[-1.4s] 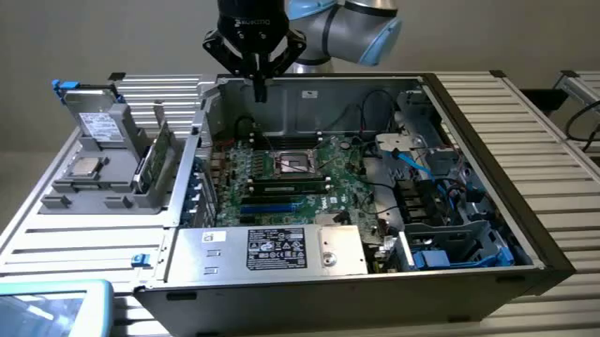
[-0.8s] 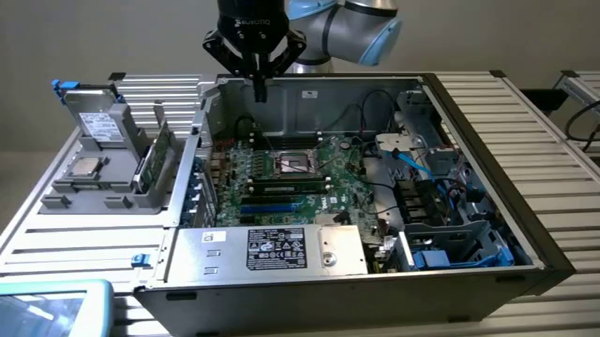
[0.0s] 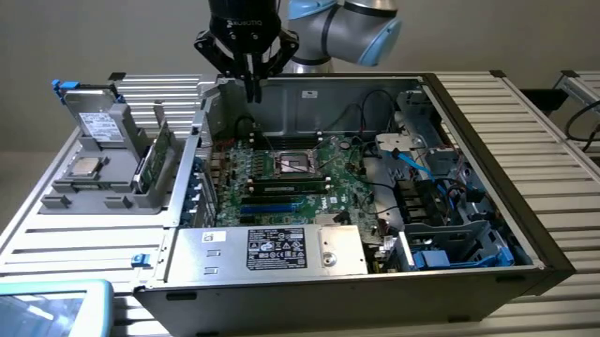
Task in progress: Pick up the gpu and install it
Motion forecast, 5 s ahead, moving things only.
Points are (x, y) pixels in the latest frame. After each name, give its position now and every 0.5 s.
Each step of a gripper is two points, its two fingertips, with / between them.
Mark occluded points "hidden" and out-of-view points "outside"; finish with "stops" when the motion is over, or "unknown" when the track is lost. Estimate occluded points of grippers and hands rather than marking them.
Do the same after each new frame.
gripper: (257, 98)/(255, 98) (246, 99)/(235, 99) (232, 99)/(219, 99) (221, 97)/(204, 97) (206, 96)/(190, 96) (191, 96)/(175, 96) (176, 95)/(159, 95) (160, 95)/(144, 95) (147, 94)/(126, 94) (133, 94)/(110, 94) (122, 93)/(100, 93)

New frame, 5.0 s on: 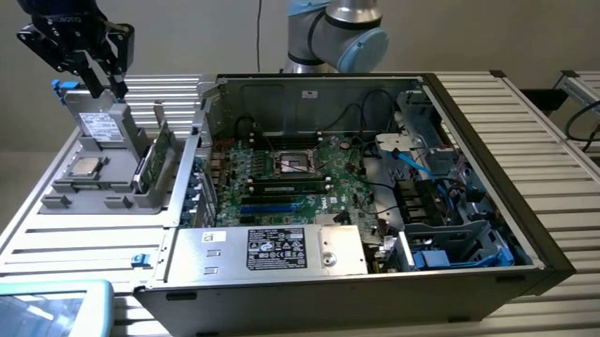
gripper: (122, 93)/(100, 93) (122, 93)/(99, 93) (122, 93)/(99, 93) (122, 93)/(99, 93) (124, 97)/(101, 97) (126, 102)/(104, 102) (128, 107)/(107, 107) (134, 110)/(113, 110) (140, 112)/(119, 112) (143, 114)/(123, 114) (145, 118)/(125, 118)

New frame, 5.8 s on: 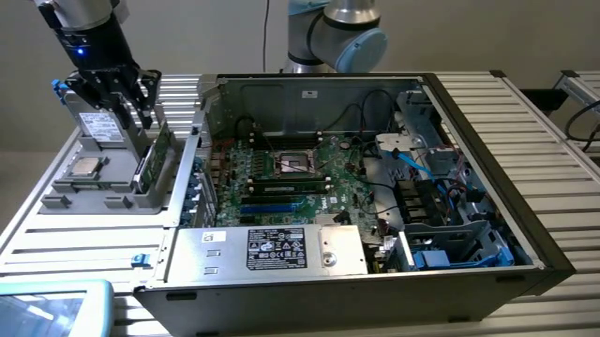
gripper: (148, 124)/(128, 125) (149, 129)/(130, 129) (151, 133)/(132, 133) (152, 137)/(133, 137) (154, 141)/(135, 141) (155, 145)/(137, 145) (157, 149)/(138, 149) (157, 153)/(139, 153) stops

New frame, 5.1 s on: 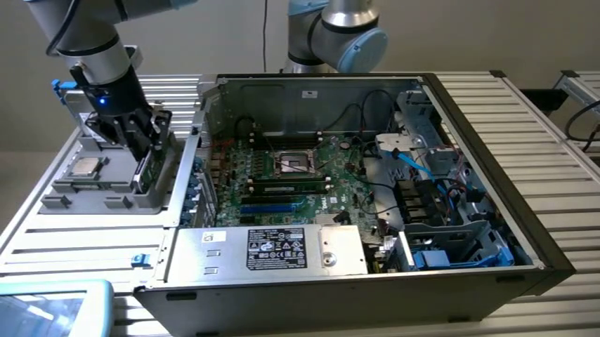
green graphics card: (153, 158) (153, 158) (153, 158) (153, 158) (153, 158) (153, 158) (150, 153) (146, 146) (142, 140) (138, 133) (135, 124)
gripper: (159, 157)/(141, 157) (158, 156)/(141, 157) (158, 156)/(141, 157) (156, 157)/(143, 157) (154, 157)/(144, 157) (154, 157)/(145, 157) (153, 154)/(143, 154) (149, 145)/(139, 145) (145, 136)/(134, 136) (140, 126)/(130, 126) (137, 117)/(126, 117)

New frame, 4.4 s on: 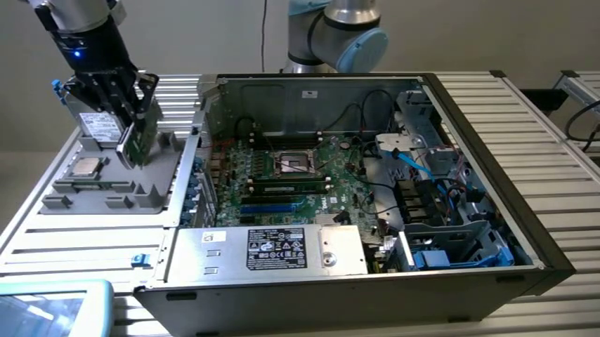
green graphics card: (139, 135) (135, 126) (132, 117) (128, 107) (124, 95) (120, 83) (117, 78) (115, 73) (112, 69) (110, 64) (109, 64)
gripper: (141, 128)/(130, 128) (138, 119)/(127, 119) (135, 110)/(124, 110) (131, 99)/(119, 99) (127, 88)/(115, 89) (123, 77)/(110, 77) (117, 64)/(105, 64) (113, 56)/(101, 56) stops

